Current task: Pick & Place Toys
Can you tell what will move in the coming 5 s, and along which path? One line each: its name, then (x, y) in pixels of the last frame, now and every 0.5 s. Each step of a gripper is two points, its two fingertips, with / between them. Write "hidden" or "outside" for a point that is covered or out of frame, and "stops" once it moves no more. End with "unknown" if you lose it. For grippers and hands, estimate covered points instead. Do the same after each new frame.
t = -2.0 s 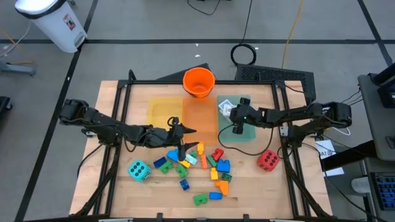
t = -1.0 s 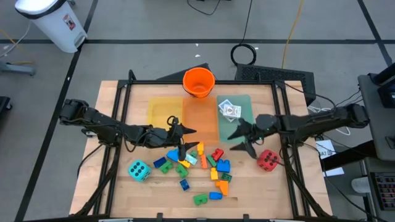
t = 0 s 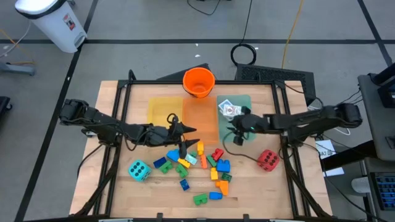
robot's left gripper: (197, 130)/(200, 139) (197, 129)/(200, 138) (197, 129)/(199, 138) (197, 128)/(200, 137) (199, 127)/(201, 135) (198, 129)/(199, 137) (192, 153)/(191, 159) (178, 170)/(178, 174) (187, 150)/(187, 155) (189, 142)/(190, 147) (189, 141)/(190, 146)
robot's right gripper: (227, 126)/(228, 122) (225, 112)/(225, 112) (222, 111)/(223, 111) (230, 148)/(230, 148) (233, 158)/(233, 158) (238, 160)/(238, 160) (238, 159)/(238, 159) (235, 151)/(235, 151) (263, 195)/(249, 179) (251, 174)/(252, 159) (267, 167)/(271, 156)

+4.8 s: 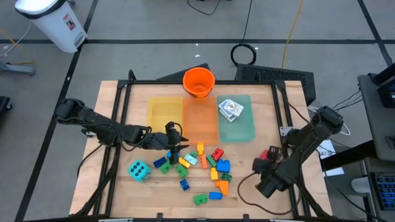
red foam die: (268, 160) (269, 156) (269, 155) (257, 158) (226, 151) (202, 127) (197, 109) (199, 110) stops
robot's left gripper: (189, 141)/(190, 146) (189, 141)/(190, 146) (189, 141)/(190, 146) (190, 140)/(191, 145) (193, 139)/(193, 145) (189, 137)/(190, 142) (185, 135)/(185, 140) stops
robot's right gripper: (266, 168)/(269, 156) (270, 159)/(274, 150) (273, 156)/(274, 152) (263, 160)/(263, 159) (234, 152)/(234, 152) (209, 128)/(209, 128) (202, 111)/(202, 110) (205, 112)/(205, 112) (204, 113)/(203, 108) (210, 120)/(212, 110) (235, 132)/(236, 124)

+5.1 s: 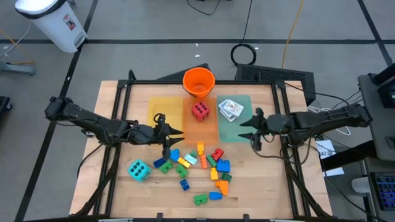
robot's left gripper: (184, 133)/(185, 138) (183, 128)/(185, 134) (180, 153)/(176, 168) (162, 178)/(166, 193) (143, 183)/(148, 187) (137, 177)/(146, 184) (136, 175)/(148, 186) (137, 176)/(148, 185) (131, 172)/(141, 179) (132, 167)/(141, 174) (138, 167)/(146, 173)
robot's right gripper: (239, 134)/(240, 126) (247, 145)/(246, 137) (247, 147)/(246, 139) (251, 151)/(248, 143) (252, 150)/(249, 142) (253, 153)/(249, 145) stops

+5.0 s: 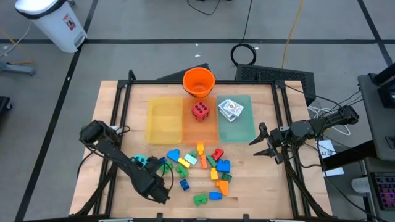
turquoise foam die: (139, 164) (138, 165) (136, 165) (135, 165) (134, 167) (139, 166) (148, 160) (162, 151) (183, 133) (202, 125) (203, 132)
robot's left gripper: (138, 167)/(146, 173) (136, 160)/(149, 168) (134, 163)/(145, 170) (134, 166)/(139, 170) (135, 167)/(139, 170) (135, 167)/(140, 169) (141, 157)/(144, 159) (154, 152)/(157, 154) (178, 130)/(181, 132) (196, 123)/(198, 125) (199, 130)/(200, 133)

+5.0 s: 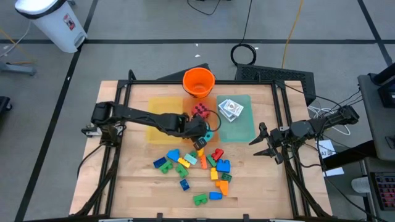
robot's left gripper: (199, 130)/(200, 133) (200, 127)/(202, 132) (200, 122)/(205, 132) (202, 121)/(206, 133) (201, 137)/(205, 150) (188, 140)/(193, 152) (179, 125)/(183, 135) (180, 123)/(185, 134) (176, 125)/(178, 137) stops
robot's right gripper: (253, 153)/(249, 145) (253, 153)/(249, 145) (253, 153)/(249, 145) (253, 153)/(249, 145) (251, 150)/(247, 142) (229, 146)/(229, 138) (206, 140)/(206, 140) (206, 133)/(206, 133) (217, 163)/(217, 162) (227, 173)/(224, 160) (225, 170)/(224, 158)

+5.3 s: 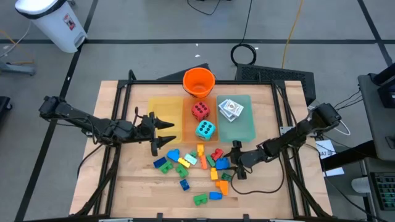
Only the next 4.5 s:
large blue toy block: (222, 163) (220, 164) (220, 164) (218, 165) (216, 163) (218, 163) (218, 159) (215, 151) (211, 142) (210, 141)
robot's left gripper: (175, 125)/(177, 136) (175, 124)/(177, 135) (175, 124)/(177, 135) (175, 124)/(177, 135) (175, 124)/(177, 135) (175, 124)/(177, 135) (183, 127)/(186, 135) (200, 134)/(204, 140) (203, 133)/(207, 137) (205, 133)/(209, 138)
robot's right gripper: (225, 167)/(224, 158) (225, 164)/(224, 159) (221, 172)/(217, 160) (221, 171)/(217, 161) (219, 165)/(217, 160) (220, 166)/(219, 161) (218, 163)/(217, 158) (214, 157)/(213, 151) (210, 146)/(210, 140) (209, 145)/(210, 140)

